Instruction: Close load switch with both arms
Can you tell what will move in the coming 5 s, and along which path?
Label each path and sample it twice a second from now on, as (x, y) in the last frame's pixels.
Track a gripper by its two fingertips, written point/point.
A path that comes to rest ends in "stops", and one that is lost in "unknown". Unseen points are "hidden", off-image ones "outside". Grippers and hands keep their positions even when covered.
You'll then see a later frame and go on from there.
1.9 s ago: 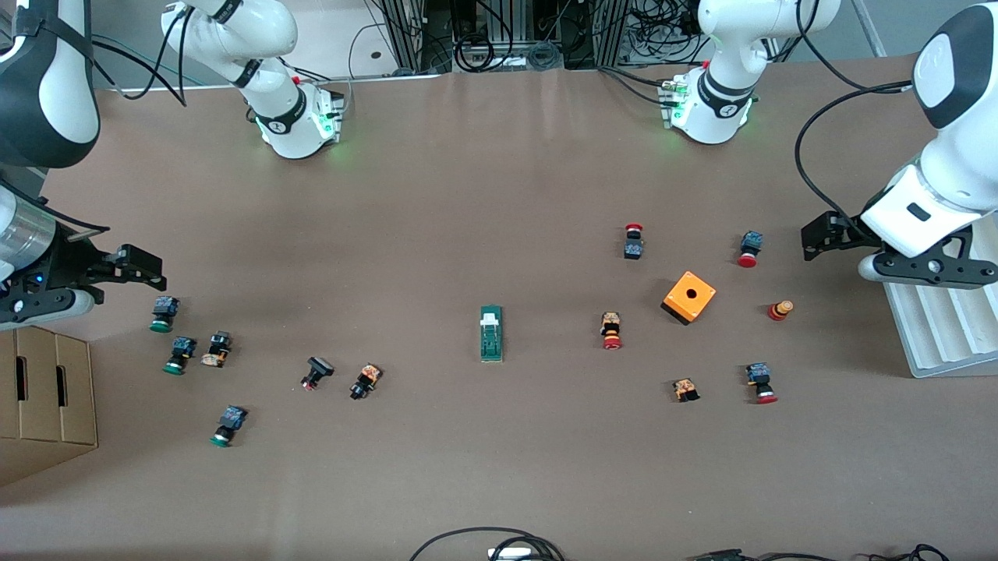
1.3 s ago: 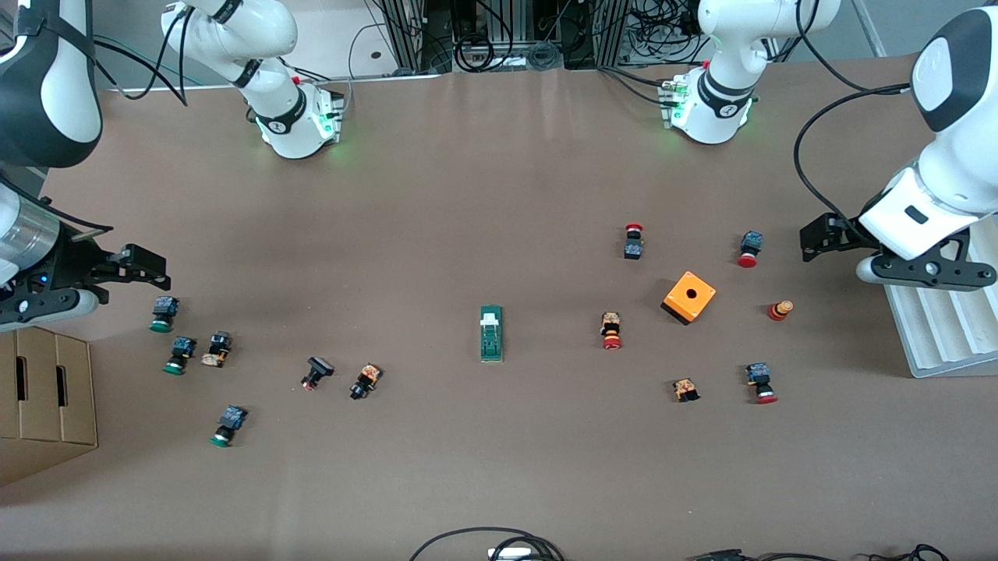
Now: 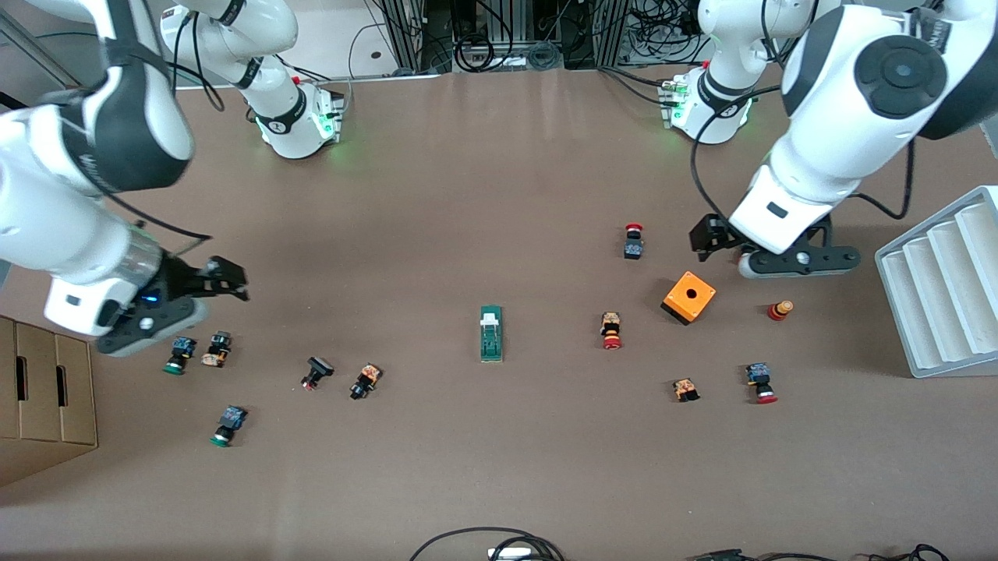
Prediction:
robot's left gripper: (700, 257)/(759, 254) (632, 260)/(689, 254) (577, 256)/(632, 246) (517, 261)/(568, 248) (483, 267)/(532, 257) (464, 285)/(510, 278) (461, 297)/(505, 294) (466, 303)/(507, 302) (467, 308)/(506, 308) stops
robot's right gripper: (195, 322)/(246, 298) (246, 339)/(295, 317) (268, 362)/(315, 337) (291, 381)/(337, 356) (296, 402)/(342, 372) (327, 409)/(368, 371) (350, 408)/(387, 367) (350, 409)/(386, 368) (357, 407)/(391, 367) (392, 389)/(420, 348) (410, 378)/(432, 337)

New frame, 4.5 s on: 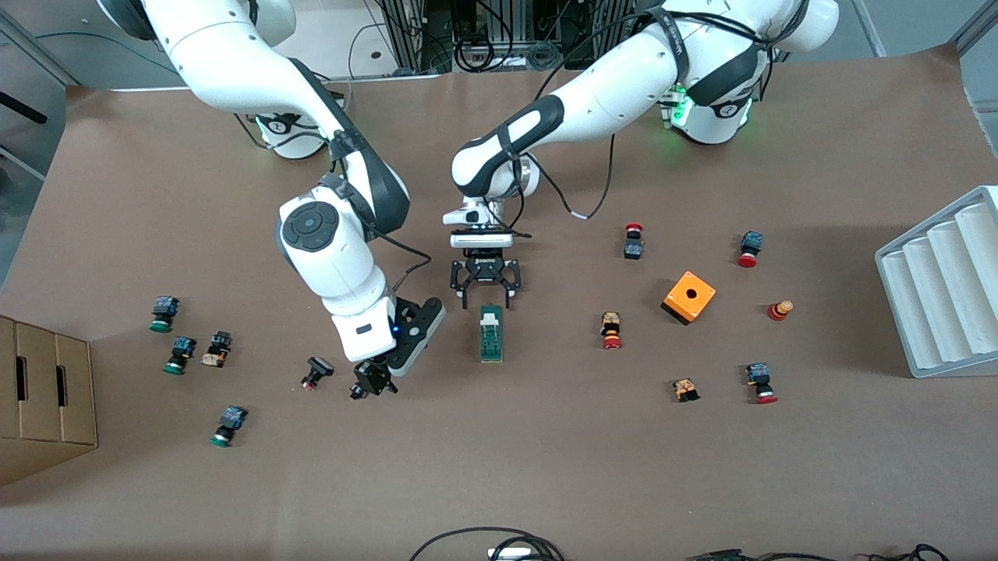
robot's right gripper: (393, 389)/(421, 348) (411, 377)/(433, 336) (425, 370)/(442, 330) (424, 370)/(441, 331) (434, 364)/(449, 324) (449, 353)/(462, 315) (457, 348)/(470, 311) (464, 345)/(476, 309) (463, 348)/(473, 312) (469, 347)/(477, 312) (473, 342)/(482, 307)

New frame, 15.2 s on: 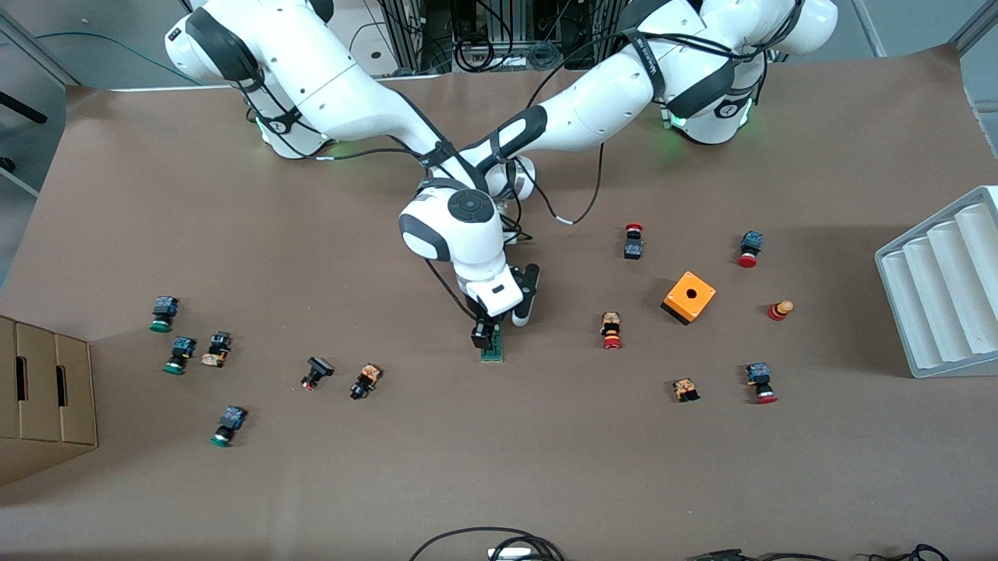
robot's right gripper: (488, 348)/(496, 325) (488, 350)/(495, 327) (488, 350)/(495, 327) (488, 350)/(495, 328) (487, 353)/(494, 331) (486, 356)/(494, 333) (486, 357)/(494, 335) (488, 360)/(495, 338) stops

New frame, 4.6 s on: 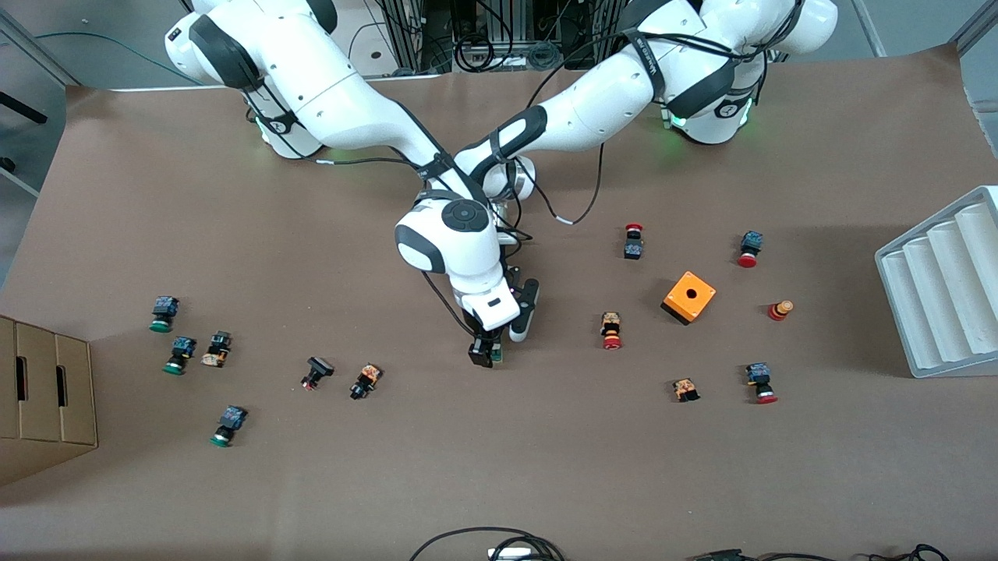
robot's right gripper: (488, 366)/(496, 344) (487, 368)/(495, 346) (485, 370)/(493, 348) (486, 373)/(494, 351) (486, 373)/(494, 351) (485, 376)/(493, 354) (485, 377)/(493, 355) (485, 378)/(494, 356) (487, 385)/(502, 351) (484, 385)/(501, 349) (444, 386)/(472, 348)

